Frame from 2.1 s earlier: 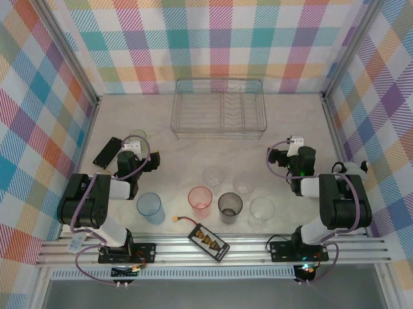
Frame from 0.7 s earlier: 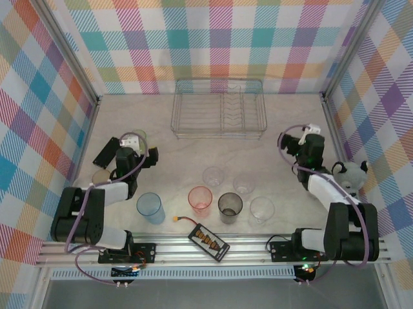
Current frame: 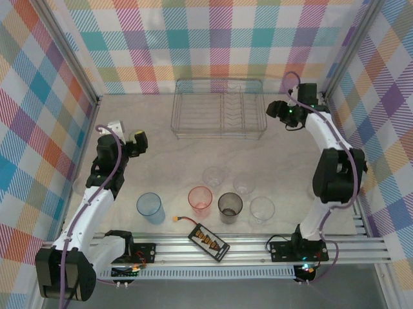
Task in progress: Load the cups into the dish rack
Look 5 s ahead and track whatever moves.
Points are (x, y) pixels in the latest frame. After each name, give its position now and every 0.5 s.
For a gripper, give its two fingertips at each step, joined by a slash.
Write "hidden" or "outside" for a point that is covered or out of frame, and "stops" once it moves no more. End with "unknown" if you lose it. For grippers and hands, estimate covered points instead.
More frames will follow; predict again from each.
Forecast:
wire dish rack: (219, 109) (218, 109) (218, 118) (218, 130) (217, 141) (214, 147) stops
small clear cup: (214, 178) (214, 178) (213, 179) (213, 180) (213, 183) (212, 191) stops
small clear cup: (243, 185) (243, 185) (243, 185) (243, 185) (243, 187) (243, 194) stops
robot's left gripper: (116, 138)/(140, 133) (123, 147)/(146, 143) (126, 145)/(149, 141) (127, 145)/(149, 140) (130, 147)/(151, 142) (129, 151)/(151, 145) (118, 158)/(139, 147) (109, 164)/(129, 148) (90, 187)/(103, 164) (89, 190)/(102, 167) (97, 191)/(110, 169)
robot's right gripper: (268, 112)/(280, 117) (256, 119)/(265, 121) (263, 125)/(264, 125) (269, 147)/(269, 147) (266, 163)/(267, 163) (262, 172)/(266, 173) (256, 151)/(271, 153) (178, 167)/(193, 162) (152, 197)/(164, 189) (157, 201)/(165, 195) (161, 194)/(161, 193)

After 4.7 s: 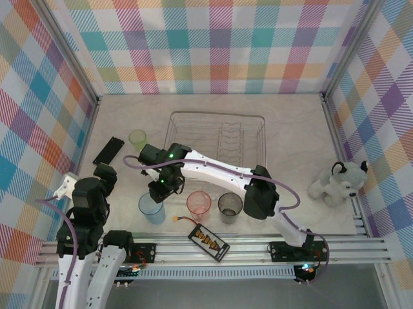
blue plastic cup: (152, 208) (154, 205) (184, 152) (215, 118) (210, 117) (204, 119) (201, 120) (200, 120) (198, 121) (180, 126) (176, 137)
robot's left gripper: (90, 191)/(104, 168) (98, 191)/(112, 169) (115, 158)/(130, 145) (170, 125)/(175, 123) (192, 127)/(196, 128) (196, 123)/(199, 124) (196, 130)/(199, 132) (193, 128)/(198, 130) (192, 129)/(196, 131) (170, 135)/(182, 134) (160, 145)/(176, 142)
robot's right gripper: (158, 200)/(164, 196) (162, 191)/(163, 191) (197, 148)/(198, 148) (234, 117)/(234, 118) (231, 114)/(231, 114) (220, 119)/(220, 120) (219, 120)/(219, 120) (216, 121)/(216, 122) (214, 121)/(215, 125) (244, 132)/(255, 136) (262, 157)/(269, 158)

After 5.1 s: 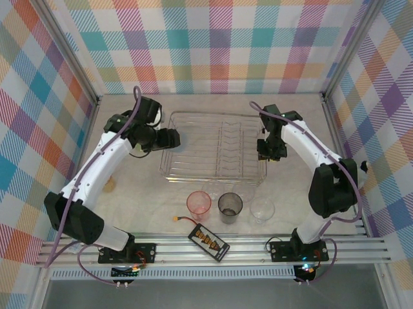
robot's left gripper: (160, 146)/(176, 143) (159, 142)/(176, 141) (162, 137)/(179, 137) (165, 133)/(181, 135) (167, 136)/(183, 137) (166, 135)/(181, 136) (163, 132)/(185, 134) (147, 123)/(171, 124) (133, 152)/(158, 150) (135, 157)/(157, 151) (135, 159)/(156, 151)
robot's right gripper: (263, 160)/(269, 160) (261, 163)/(262, 163) (261, 163)/(262, 163) (263, 163)/(264, 163) (262, 167)/(269, 165) (261, 164)/(271, 161) (257, 161)/(267, 160) (236, 159)/(246, 158) (206, 187)/(216, 184) (200, 200)/(208, 194) (201, 200)/(206, 196)

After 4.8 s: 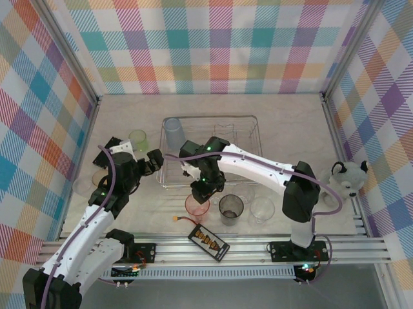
pink plastic cup: (197, 208) (195, 207) (202, 178) (211, 142) (203, 132) (203, 131) (202, 130) (199, 132) (196, 136) (183, 147) (176, 152)
robot's left gripper: (136, 159)/(157, 152) (128, 164)/(149, 154) (126, 156)/(147, 147) (171, 141)/(182, 142) (179, 136)/(185, 138) (176, 141)/(186, 142) (183, 136)/(188, 137) (187, 139)/(189, 138) (185, 142)/(189, 141) (162, 150)/(176, 147) (158, 150)/(174, 150)
robot's right gripper: (202, 201)/(209, 196) (203, 197)/(204, 196) (205, 181)/(205, 181) (228, 143)/(228, 143) (221, 134)/(222, 134) (225, 134)/(225, 135) (222, 132)/(222, 132) (214, 136)/(215, 136) (212, 136)/(215, 142) (240, 152)/(252, 156) (244, 152)/(256, 155)

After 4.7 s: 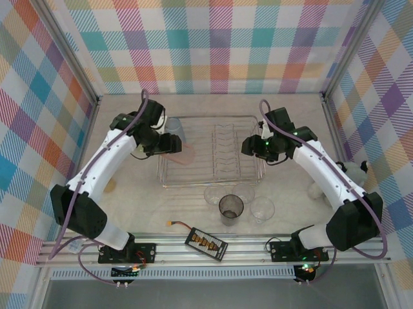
dark grey plastic cup: (231, 209) (231, 209) (231, 209) (231, 209) (231, 209) (231, 209) (231, 209) (231, 209) (227, 204) (222, 197) (214, 163)
robot's left gripper: (162, 151)/(177, 150) (156, 147)/(172, 148) (160, 147)/(175, 149) (161, 147)/(176, 150) (159, 145)/(179, 149) (156, 143)/(180, 146) (145, 143)/(170, 141) (148, 151)/(172, 147) (147, 152)/(171, 148) (150, 150)/(174, 146) (177, 137)/(191, 144)
robot's right gripper: (244, 151)/(255, 155) (244, 152)/(256, 155) (245, 154)/(257, 157) (243, 155)/(256, 158) (240, 158)/(253, 161) (231, 179)/(244, 178) (232, 192)/(243, 188) (236, 198)/(243, 194) (235, 202)/(238, 199) (235, 196)/(235, 195) (233, 161)/(234, 160)

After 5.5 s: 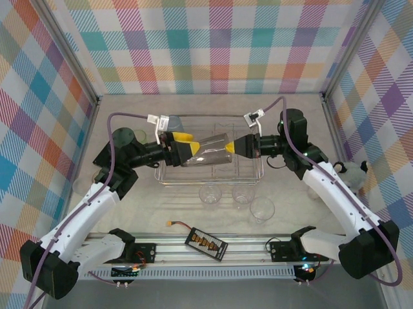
dark grey plastic cup: (208, 151) (206, 145) (205, 145) (205, 145) (206, 146) (196, 153) (187, 159) (178, 165) (173, 167) stops
robot's left gripper: (194, 138)/(200, 146) (195, 142)/(199, 151) (194, 143)/(199, 151) (193, 147)/(197, 157) (194, 149)/(197, 153) (172, 148)/(183, 149) (165, 161)/(179, 161) (166, 164)/(181, 164) (162, 169)/(177, 170) (162, 166)/(176, 168) (156, 164)/(181, 168)
robot's right gripper: (226, 148)/(226, 148) (226, 143)/(226, 143) (225, 142)/(225, 142) (225, 142)/(225, 142) (225, 142)/(225, 143) (243, 141)/(255, 147) (257, 144)/(270, 151) (257, 147)/(271, 153) (256, 148)/(269, 154) (251, 155)/(264, 160) (252, 158)/(266, 163)

